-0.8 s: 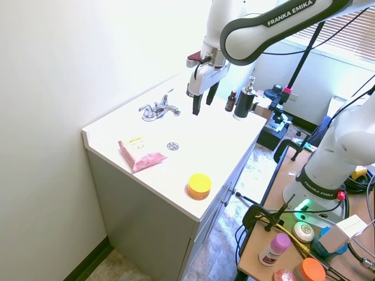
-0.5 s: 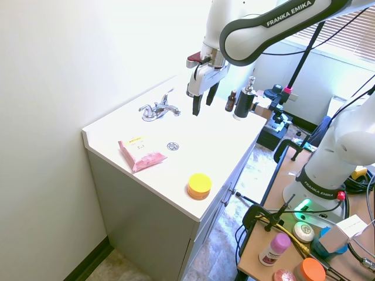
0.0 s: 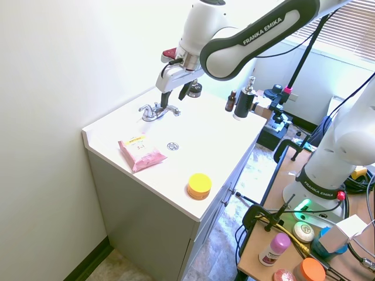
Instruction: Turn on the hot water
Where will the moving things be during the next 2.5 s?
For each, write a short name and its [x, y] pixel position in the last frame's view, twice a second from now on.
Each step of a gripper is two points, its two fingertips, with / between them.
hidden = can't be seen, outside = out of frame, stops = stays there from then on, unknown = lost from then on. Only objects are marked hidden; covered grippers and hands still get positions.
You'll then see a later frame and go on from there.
white robot gripper with black fingers: [163, 108]/[180, 100] [148, 104]/[166, 96] [139, 111]/[157, 101] [138, 113]/[156, 103] [144, 112]/[161, 102] [154, 108]/[171, 98]

